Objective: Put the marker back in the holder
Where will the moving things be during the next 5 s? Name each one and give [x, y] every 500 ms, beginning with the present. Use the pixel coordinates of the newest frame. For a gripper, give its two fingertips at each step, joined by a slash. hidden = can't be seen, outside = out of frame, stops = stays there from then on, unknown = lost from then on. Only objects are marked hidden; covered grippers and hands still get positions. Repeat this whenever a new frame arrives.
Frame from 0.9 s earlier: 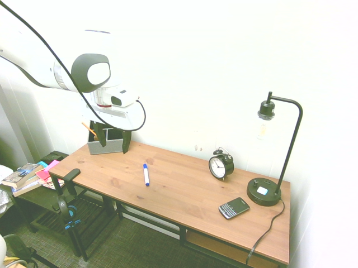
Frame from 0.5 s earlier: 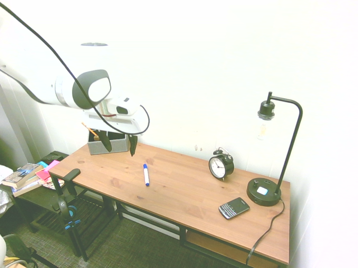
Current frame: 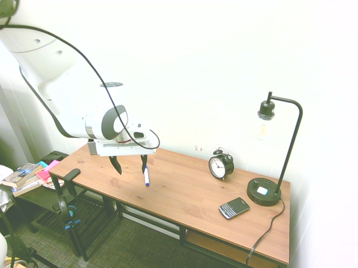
blue and white marker: [146, 175] [146, 175] [146, 175] [146, 175] [145, 175] [133, 165] [104, 138] [106, 134] [107, 128] [110, 125] [113, 125]
gripper: [141, 171]/[120, 171] [151, 166]/[132, 169] [157, 166]/[139, 169] [153, 169]/[141, 171] [147, 171]/[143, 172] [138, 161]/[136, 161] [105, 128]/[103, 128] [110, 127]/[109, 127] [109, 122]/[107, 122] [110, 120]/[109, 120] [115, 122]/[113, 122]

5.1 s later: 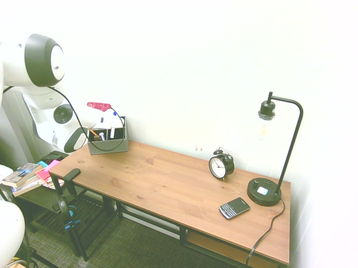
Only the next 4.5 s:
blue and white marker: [114, 126] [115, 126] [117, 124] [116, 127] [117, 131] [119, 136] hidden [119, 136] stops
gripper: [115, 122]/[113, 122] [117, 123]/[115, 122] [118, 120]/[117, 120] [118, 124]/[117, 123] [119, 124]/[116, 123] [121, 133]/[112, 129] [136, 175]/[118, 167] [144, 142]/[126, 137] [131, 117]/[112, 112] [124, 124]/[104, 117]

